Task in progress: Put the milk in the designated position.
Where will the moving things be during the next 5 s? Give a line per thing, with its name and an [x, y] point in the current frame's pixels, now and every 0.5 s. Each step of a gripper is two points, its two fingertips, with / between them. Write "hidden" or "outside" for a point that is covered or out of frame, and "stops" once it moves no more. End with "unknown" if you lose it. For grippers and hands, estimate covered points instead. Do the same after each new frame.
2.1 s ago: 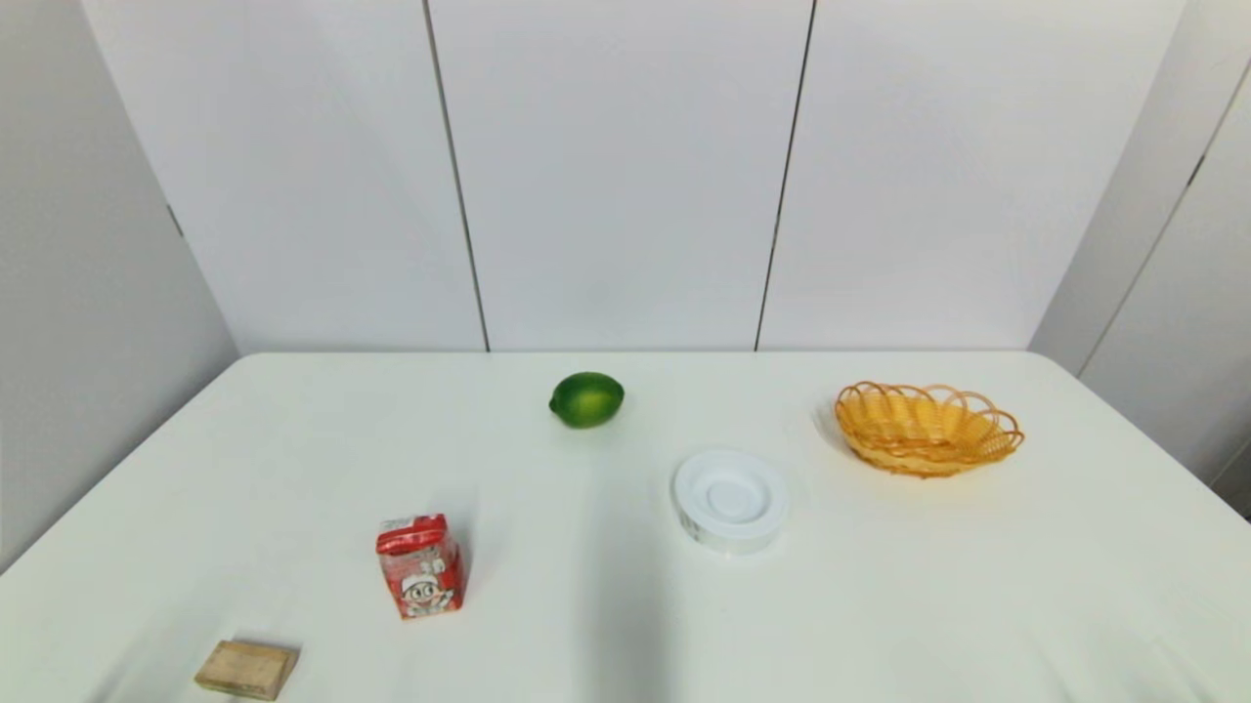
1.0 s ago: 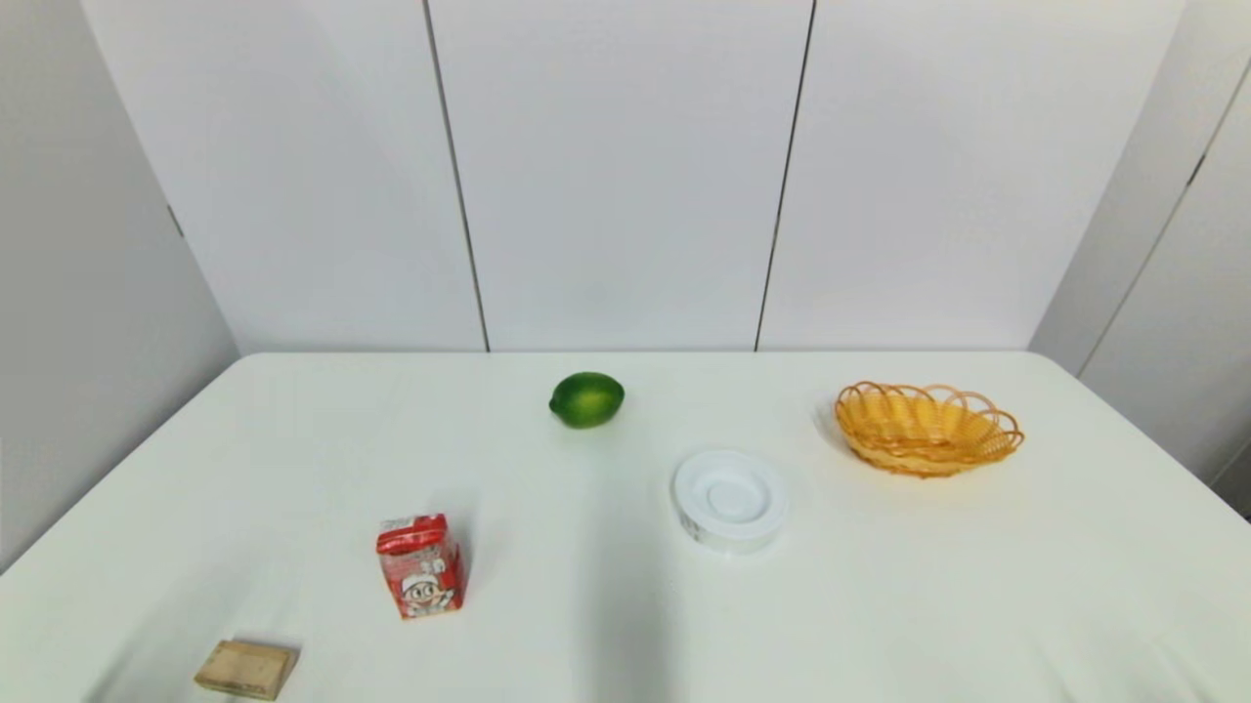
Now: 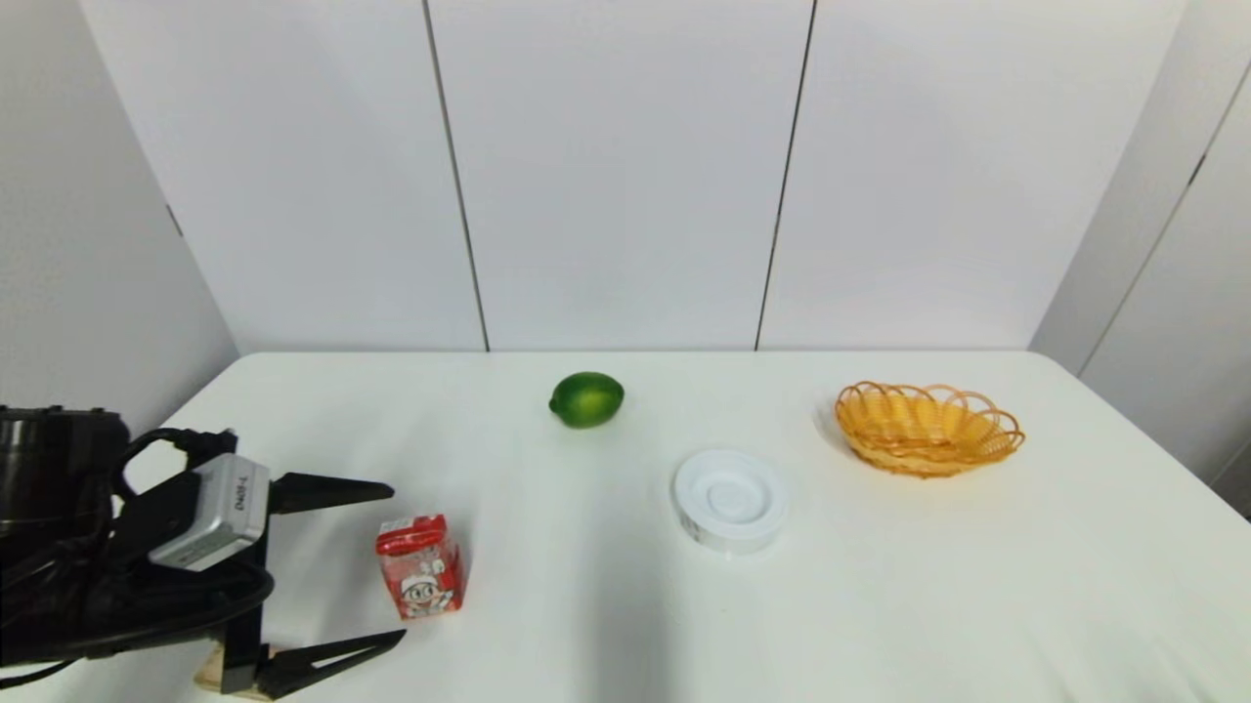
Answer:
red milk carton: [420, 566] [421, 564] [422, 560] [443, 502] [551, 391] [667, 318] [727, 344] [738, 368] [755, 382] [771, 395] [773, 400]
black robot gripper: [393, 490]/[405, 633] [416, 503]/[432, 602] [436, 517]/[455, 572] [457, 476]/[473, 511] [562, 370]/[579, 395] [674, 302]/[693, 317] [730, 331]/[752, 342] [740, 358]/[761, 366] [753, 373]/[776, 382] [767, 388]/[791, 397] [757, 381]/[804, 398]

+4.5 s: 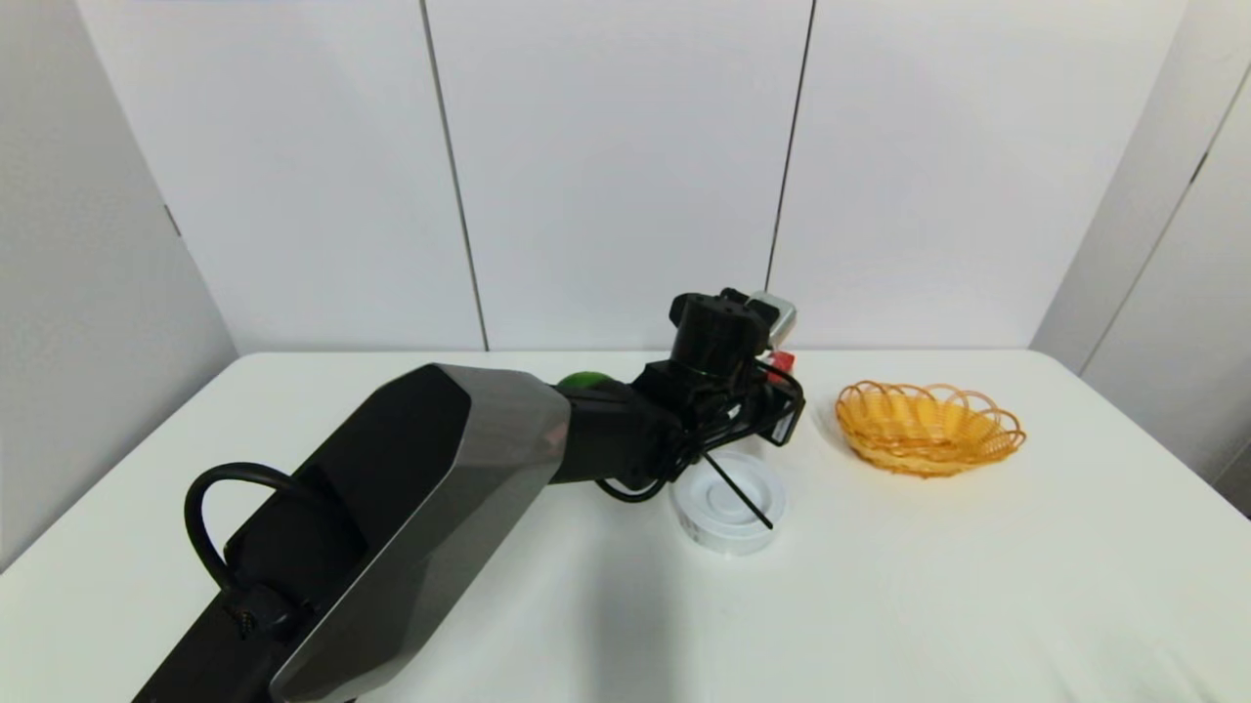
black robot gripper: [768, 389]/[792, 398] [756, 380]/[805, 398] [744, 372]/[819, 398] [715, 386]/[796, 423] [574, 437]/[658, 503] [338, 501]/[437, 607] [119, 558]/[246, 701] outside outside outside outside

